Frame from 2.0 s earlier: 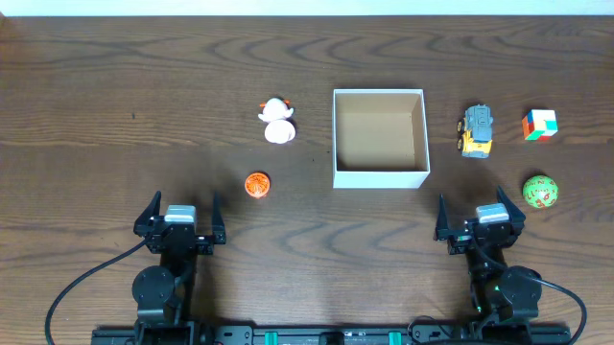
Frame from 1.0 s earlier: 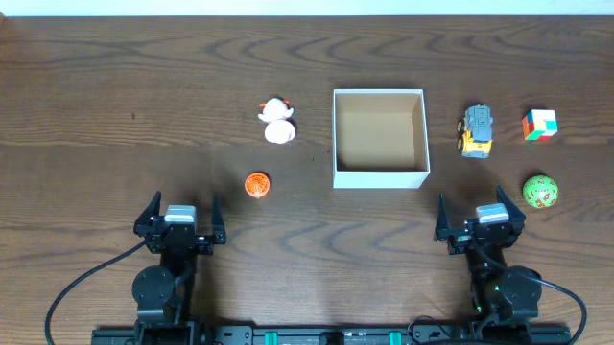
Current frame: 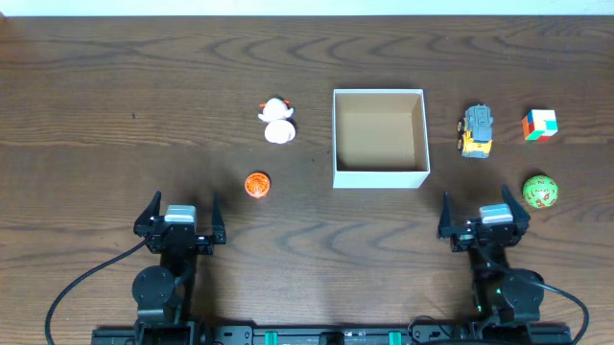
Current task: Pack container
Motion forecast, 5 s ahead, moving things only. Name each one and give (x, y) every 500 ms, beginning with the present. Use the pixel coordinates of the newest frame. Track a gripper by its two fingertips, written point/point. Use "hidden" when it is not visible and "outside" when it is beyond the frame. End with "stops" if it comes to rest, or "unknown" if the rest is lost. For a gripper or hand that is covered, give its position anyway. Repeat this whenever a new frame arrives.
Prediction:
robot's right gripper: (446, 191)/(501, 185) (451, 181)/(512, 172) (435, 125)/(487, 105) (466, 93)/(517, 94) (484, 96)/(533, 105) (475, 106)/(523, 114) (459, 111)/(504, 115) (455, 123)/(498, 128) (453, 126)/(493, 132) (463, 128)/(497, 132) (467, 128)/(494, 134)

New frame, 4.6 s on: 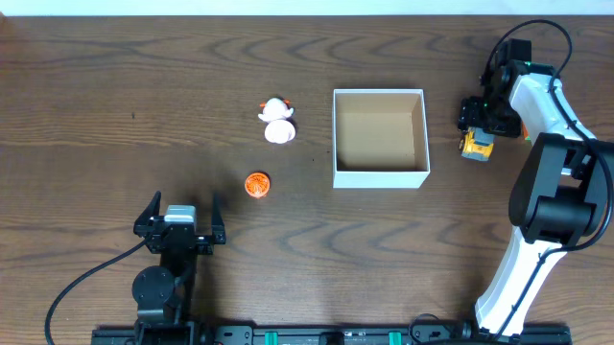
yellow and grey toy truck: (479, 134) (479, 136) (479, 137) (478, 137) (477, 136) (485, 123) (452, 79) (380, 91) (392, 113) (385, 121) (404, 123)
robot's right gripper: (464, 128)/(496, 132) (467, 128)/(494, 134) (465, 128)/(497, 139) (468, 123)/(498, 135) (470, 124)/(492, 133) (480, 108)/(499, 115) (437, 64)/(459, 65) (369, 79)/(390, 74) (381, 101)/(404, 98) (376, 110)/(398, 110) (398, 113)/(421, 114)

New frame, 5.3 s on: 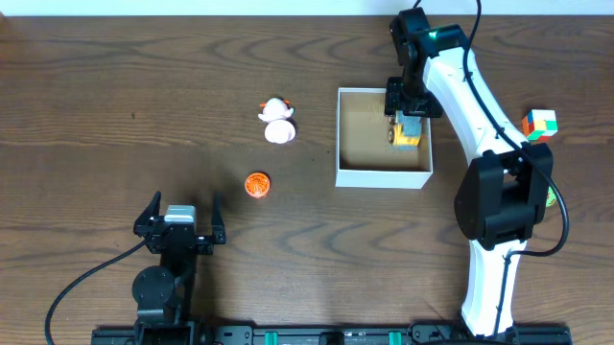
robot's right gripper: (396, 113)/(423, 114) (389, 100)/(423, 101) (384, 91)/(420, 87) (383, 98)/(420, 96) (379, 87)/(416, 84) (376, 83)/(416, 76) (398, 74)/(446, 71) (492, 84)/(548, 81) (525, 86)/(579, 78) (537, 96)/(589, 93) (514, 118)/(560, 116)

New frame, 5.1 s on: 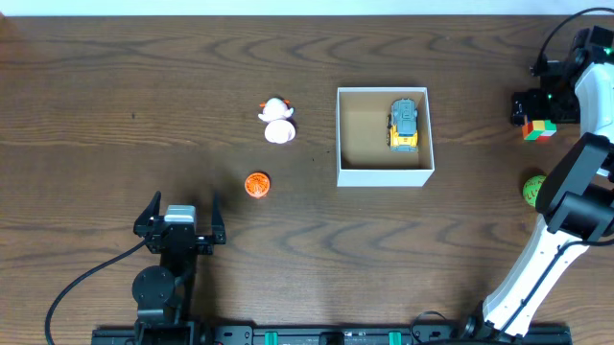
multicoloured puzzle cube: (539, 125) (539, 125) (539, 125) (539, 125) (538, 125) (535, 120) (525, 97) (465, 95) (392, 98) (375, 100) (373, 119)
robot's right gripper: (514, 121)/(558, 120) (525, 123)/(570, 126) (527, 123)/(563, 126) (525, 125)/(557, 127) (528, 125)/(554, 127) (530, 124)/(551, 126) (520, 98)/(542, 99) (435, 71)/(455, 66) (376, 97)/(393, 85) (376, 104)/(388, 87) (372, 115)/(380, 93)

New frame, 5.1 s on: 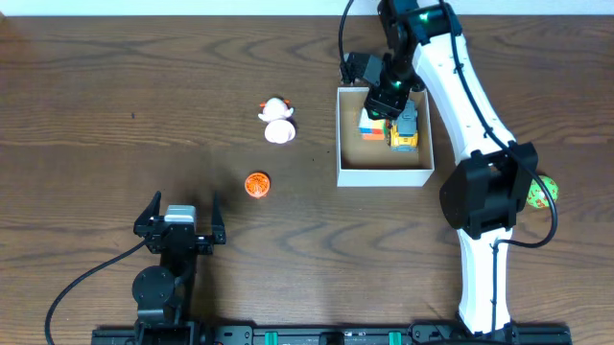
green patterned ball: (540, 192) (540, 192) (540, 192) hidden hidden hidden (540, 192) (539, 192) (539, 192) (505, 163) (451, 116)
robot's right gripper: (372, 118)/(379, 97) (373, 105)/(393, 75) (434, 63)/(488, 41) (479, 114)/(535, 107) (501, 165)/(549, 177) (529, 175)/(578, 191) (523, 185)/(570, 202) (517, 188)/(563, 205) (530, 193)/(548, 200) (535, 150)/(550, 158) (456, 93)/(471, 95)

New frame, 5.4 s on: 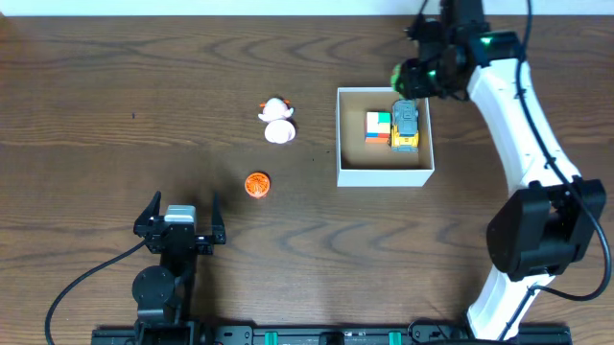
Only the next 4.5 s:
green patterned ball: (407, 79) (376, 79) (364, 88) (355, 111) stops
robot's left gripper: (160, 194)/(213, 196) (160, 194)/(213, 196) (160, 194)/(213, 196) (160, 194)/(213, 196) (160, 194)/(213, 196) (161, 194)/(213, 196) (160, 194)/(213, 196) (161, 194)/(213, 196) (161, 194)/(213, 196) (186, 202)/(234, 209)
robot's right gripper: (392, 86)/(409, 83) (365, 89)/(388, 80) (350, 100)/(381, 88) (346, 102)/(386, 86) (443, 63)/(499, 60) (527, 96)/(582, 110) (510, 123)/(558, 140) (507, 127)/(555, 143) stops

